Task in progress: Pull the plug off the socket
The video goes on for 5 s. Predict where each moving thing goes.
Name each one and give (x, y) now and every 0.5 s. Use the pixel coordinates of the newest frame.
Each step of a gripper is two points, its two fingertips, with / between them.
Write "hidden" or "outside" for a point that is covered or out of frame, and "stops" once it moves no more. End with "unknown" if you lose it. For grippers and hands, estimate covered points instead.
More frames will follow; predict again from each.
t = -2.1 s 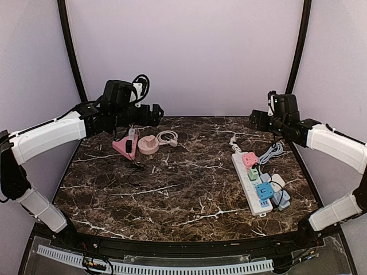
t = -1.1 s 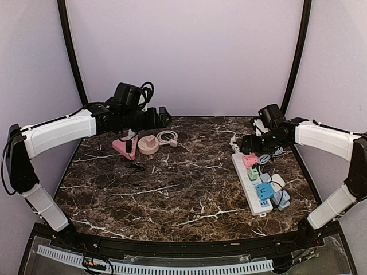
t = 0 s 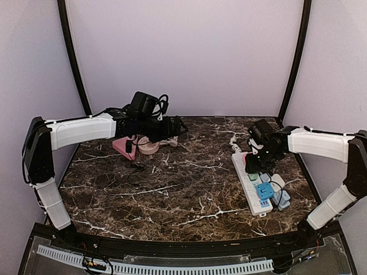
white power strip: (251, 183) (248, 185) (225, 187) (217, 185) stops
green plug with black cable: (253, 174) (249, 176) (225, 178) (217, 176) (217, 176) (217, 176) (217, 176) (217, 176) hidden (200, 150) (158, 185)
blue square plug adapter: (264, 191) (260, 193) (239, 195) (230, 192) stops
pink square plug adapter: (249, 159) (247, 161) (221, 163) (213, 160) stops
robot's left gripper: (169, 136)/(188, 130) (179, 142)/(196, 135) (193, 144)/(201, 139) (205, 164)/(206, 163) (210, 173)/(210, 173) (211, 173)/(211, 173) (209, 172)/(209, 172) (208, 173)/(209, 173) (210, 172)/(210, 172) (179, 133)/(179, 133) (146, 126)/(146, 126)
robot's right gripper: (247, 170)/(257, 169) (246, 175)/(251, 174) (221, 177)/(226, 175) (213, 175)/(219, 173) (211, 173)/(218, 171) (212, 174)/(217, 172) (213, 173)/(218, 172) (214, 169)/(219, 168) (216, 155)/(221, 154) (195, 142)/(201, 141) (147, 186)/(151, 184)

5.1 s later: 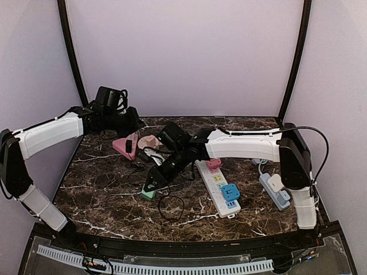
green plug with black cable: (149, 192) (153, 199) (154, 200) stops
robot's left gripper: (144, 125)/(145, 125) (146, 128)/(146, 128) (151, 133)/(151, 133) (178, 145)/(179, 144) (210, 165)/(211, 164) (218, 175)/(219, 174) (217, 179)/(218, 178) (217, 180)/(218, 179) (216, 179)/(217, 179) (218, 180)/(219, 180) (221, 179)/(222, 179)
robot's right gripper: (146, 190)/(149, 188) (152, 195)/(155, 193) (157, 193)/(166, 189) (190, 168)/(204, 164) (222, 185)/(235, 185) (222, 182)/(234, 183) (228, 190)/(240, 191) (227, 193)/(236, 195) (227, 186)/(233, 187) (226, 189)/(230, 190) (227, 191)/(229, 191)

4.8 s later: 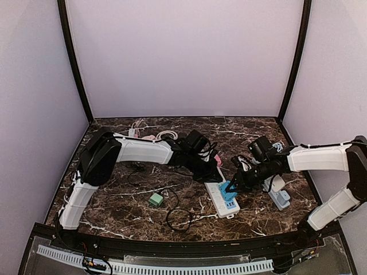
blue square plug adapter: (228, 190) (228, 190) (229, 180) (238, 150) (225, 134) (236, 137) (240, 142) (240, 144) hidden hidden hidden
robot's left gripper: (220, 181)/(221, 180) (220, 180)/(221, 180) (219, 181)/(219, 181) (217, 176)/(217, 176) (200, 144)/(200, 143) (195, 147)/(196, 147) (196, 146)/(196, 146) (197, 147)/(197, 147) (199, 151)/(200, 151) (201, 162)/(202, 162) (202, 164)/(203, 164)
robot's right gripper: (227, 191)/(229, 191) (226, 190)/(229, 191) (227, 184)/(229, 185) (237, 149)/(239, 151) (223, 131)/(225, 132) (235, 136)/(237, 138) (239, 140)/(244, 144) (243, 135)/(251, 139) (220, 145)/(229, 149) (212, 157)/(220, 160) (212, 160)/(219, 163)

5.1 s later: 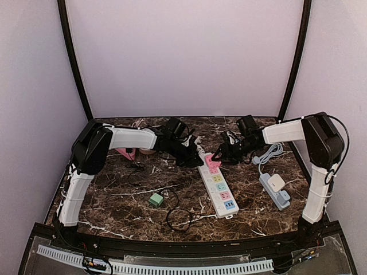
pink square plug adapter: (213, 160) (212, 159) (211, 159) (211, 158) (210, 158) (210, 145) (230, 125) (242, 132) (250, 134) (252, 134) (252, 136)
robot's left gripper: (202, 164)/(203, 164) (202, 164)/(203, 164) (202, 164)/(203, 163) (203, 162)/(203, 161) (202, 162)/(203, 161) (202, 161)/(203, 161) (201, 156)/(202, 155) (196, 143)/(197, 142) stops
robot's right gripper: (212, 159)/(219, 162) (210, 156)/(216, 159) (209, 162)/(211, 163) (209, 161)/(211, 163) (209, 160)/(211, 162) (209, 149)/(210, 150) (228, 126)/(230, 128) (240, 133)/(242, 135) (247, 135)/(250, 138) (252, 131)/(258, 137) (258, 131)/(267, 138)

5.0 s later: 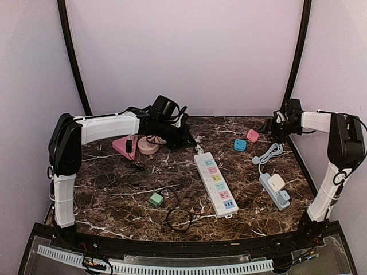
small grey-blue power strip: (275, 191) (275, 191) (274, 191) (271, 192) (262, 193) (245, 188) (230, 179) stops
white square plug adapter: (276, 182) (276, 182) (275, 182) (272, 183) (265, 183) (248, 178) (231, 170) stops
robot's left gripper: (196, 145)/(196, 145) (199, 144)/(199, 144) (200, 143)/(201, 143) (200, 143)/(201, 143) (200, 143)/(201, 143) (203, 142)/(203, 142) (212, 158)/(213, 158) (225, 158)/(225, 157) (226, 162)/(226, 161) stops
robot's right gripper: (258, 131)/(267, 138) (260, 152)/(273, 159) (264, 168)/(280, 179) (265, 172)/(277, 181) (264, 183)/(269, 187) (242, 177)/(245, 178) (226, 170)/(229, 172) (228, 166)/(233, 168) stops

